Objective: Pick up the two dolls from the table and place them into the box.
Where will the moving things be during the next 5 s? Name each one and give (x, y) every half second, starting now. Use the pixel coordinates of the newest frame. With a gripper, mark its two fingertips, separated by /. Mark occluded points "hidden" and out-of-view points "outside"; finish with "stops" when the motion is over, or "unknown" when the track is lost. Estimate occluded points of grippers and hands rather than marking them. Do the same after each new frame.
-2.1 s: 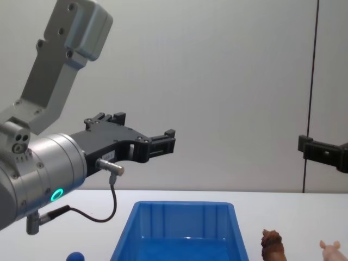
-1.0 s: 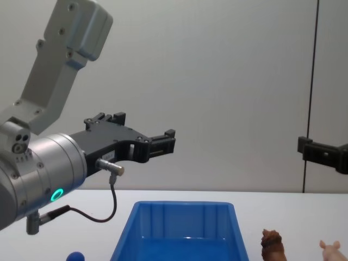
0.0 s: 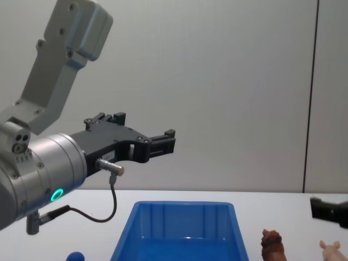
pink toy pig: (336, 258) (336, 258) (335, 256) (335, 255) (332, 246) (312, 209) (262, 190) (201, 233) (149, 260) stops
robot's right gripper: (312, 206)/outside (310, 236)/outside (311, 259)/outside outside outside (298, 220)/(316, 216) (249, 195)/(265, 190) (181, 204)/(205, 195) (162, 215)/(204, 201) (201, 209)/(245, 196) (252, 220)/(299, 206)

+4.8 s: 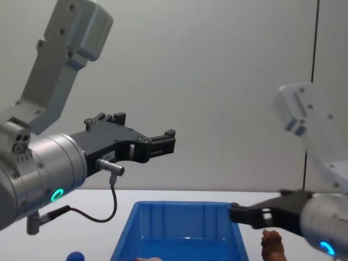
brown toy lion: (273, 252) (273, 252) (273, 252) (276, 252) (268, 235) (250, 198) (216, 196) (209, 236) (207, 252) stops
robot's left gripper: (121, 117)/(167, 133) (121, 117)/(167, 133) (121, 117)/(167, 133) (121, 117)/(167, 133) (121, 117)/(167, 133) (121, 117)/(167, 133) (121, 117)/(167, 133) (121, 117)/(167, 133) (121, 117)/(167, 133) (120, 118)/(166, 134) (90, 139)/(137, 153)
robot's right gripper: (236, 212)/(282, 198) (264, 237)/(312, 222) outside/(308, 258) outside (267, 258)/(280, 254) (249, 214)/(262, 210) (204, 208)/(221, 203) (185, 213)/(222, 201) (221, 198)/(265, 187) (259, 192)/(307, 183) (270, 191)/(319, 182)

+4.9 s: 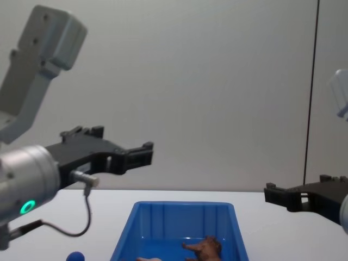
blue rounded toy: (76, 259) (76, 259) (76, 259) (76, 259) (76, 259) hidden hidden hidden hidden (80, 260) (84, 257)
robot's left gripper: (98, 131)/(145, 146) (70, 167)/(115, 180) (63, 202)/(105, 215) (78, 224)/(118, 236) (76, 222)/(115, 234) (60, 216)/(101, 227) (53, 231)/(93, 242) (51, 243)/(91, 256) (61, 253)/outside (75, 260)/outside (82, 251)/(93, 255)
robot's right gripper: (268, 191)/(318, 182) (273, 191)/(323, 182) stops

